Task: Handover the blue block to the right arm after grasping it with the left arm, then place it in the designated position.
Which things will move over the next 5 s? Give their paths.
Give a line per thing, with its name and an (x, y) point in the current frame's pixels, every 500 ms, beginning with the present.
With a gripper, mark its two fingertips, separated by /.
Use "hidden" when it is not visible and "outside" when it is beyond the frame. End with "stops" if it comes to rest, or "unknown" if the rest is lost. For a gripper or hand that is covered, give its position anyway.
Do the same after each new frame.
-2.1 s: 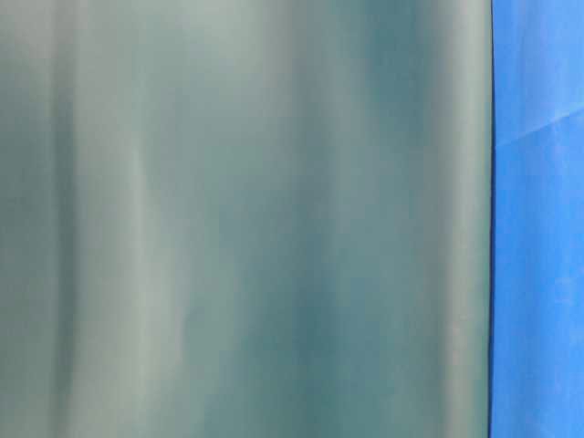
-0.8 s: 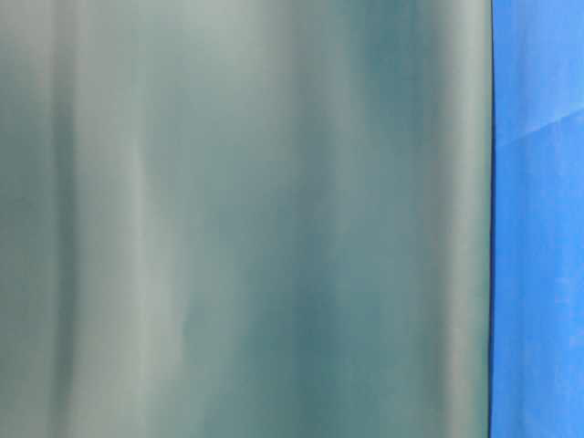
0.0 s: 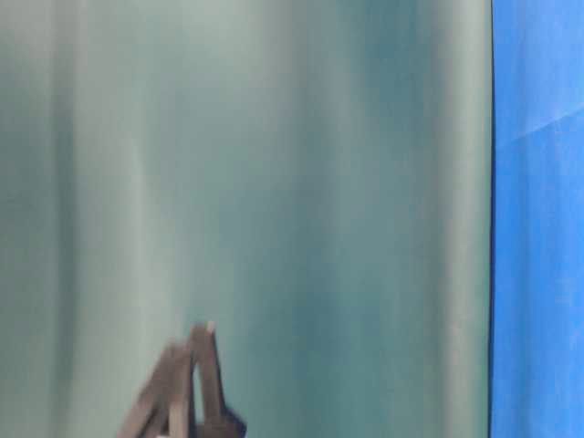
robot's left gripper: (189, 331)/(160, 360) (197, 214)/(169, 210) (285, 219)/(272, 210) (317, 229)/(317, 219) (317, 229)/(317, 218) (317, 229)/(317, 218) (373, 242)/(387, 234) (500, 245)/(550, 239) outside outside outside

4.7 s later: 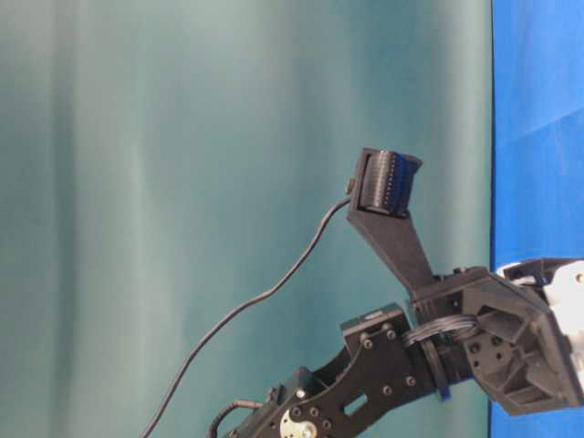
blue block: hidden hidden hidden (340, 269) (310, 271) (310, 272) (310, 269) (244, 261) (175, 260) (149, 269) (146, 268)
robot's left gripper: outside outside (474, 258)/(497, 255) (328, 259)/(329, 257) (316, 263)/(316, 262) (316, 263)/(315, 262) (316, 262)/(316, 261) (261, 235)/(251, 232) (180, 256)/(156, 260) (163, 259)/(137, 264) (158, 259)/(131, 264)

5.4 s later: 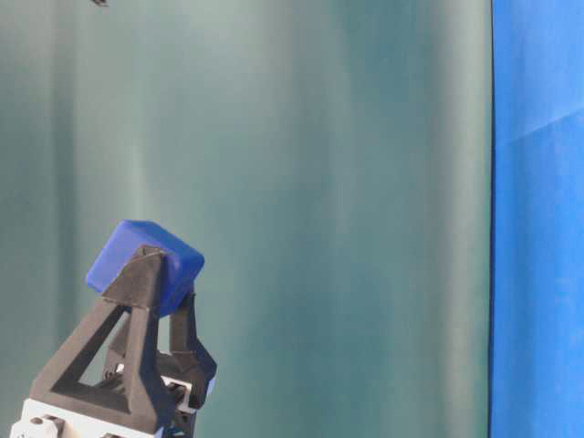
robot's left gripper: (158, 259)/(131, 264) (159, 259)/(132, 264) (159, 259)/(132, 264) (159, 259)/(133, 264) (159, 259)/(133, 264) (160, 259)/(132, 264) (160, 259)/(132, 264) (158, 259)/(130, 264) (159, 260)/(130, 266) (159, 260)/(130, 266) (163, 257)/(110, 269)
robot's right gripper: outside outside outside outside (167, 28)/(37, 41) (161, 200)/(30, 201) (151, 259)/(21, 255) (139, 261)/(61, 262) (143, 264)/(79, 268) stops

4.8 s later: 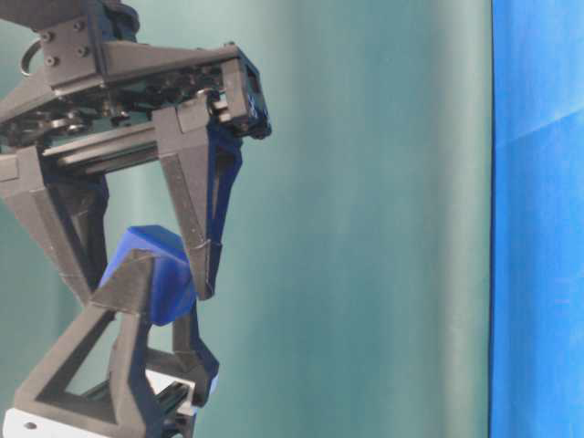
blue block: (153, 275) (153, 273) (140, 187) (130, 100) (122, 84) (142, 79) (155, 71) (153, 71) (151, 70) (189, 56) (244, 24)
robot's left gripper: (162, 258)/(113, 268) (162, 258)/(108, 269) (158, 274)/(100, 290) (157, 301)/(99, 326) (156, 303)/(98, 329) (155, 304)/(98, 330) (155, 303)/(97, 329) (155, 303)/(97, 329) (153, 303)/(93, 331) (153, 303)/(93, 332) (149, 304)/(88, 334)
robot's right gripper: (143, 264)/(81, 268) (146, 264)/(84, 268) (136, 167)/(74, 175) (131, 78)/(67, 93) (121, 64)/(57, 80) (93, 59)/(84, 84) (79, 59)/(112, 83) (75, 56)/(108, 81) (76, 56)/(109, 81) (102, 51)/(133, 77) (202, 23)/(226, 48)

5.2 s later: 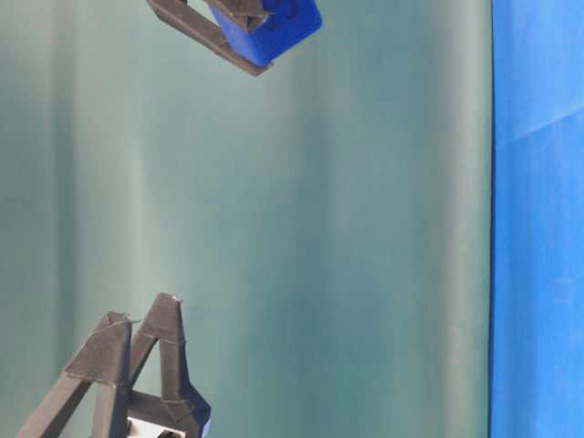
blue block: (264, 11) (266, 10) (273, 12) (390, 64) (496, 151) (582, 232) hidden hidden hidden hidden hidden
robot's right gripper: (208, 20)/(231, 46) (212, 18)/(234, 44) (215, 20)/(237, 46) (347, 106)/(352, 121) (503, 230)/(488, 225) (571, 316)/(547, 300) outside/(582, 315) outside outside/(573, 327) outside/(579, 323) (450, 293)/(439, 272)

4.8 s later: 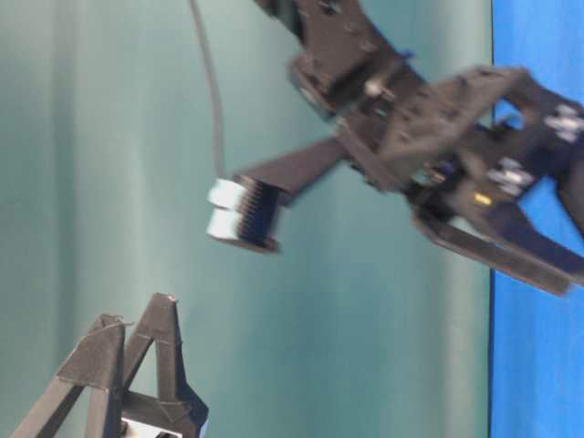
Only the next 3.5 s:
robot's right gripper: (539, 332)/(510, 302) (334, 219)/(345, 214) (141, 63)/(188, 91) (96, 3)/(150, 43) (81, 16)/(138, 58) (134, 51)/(181, 86) stops

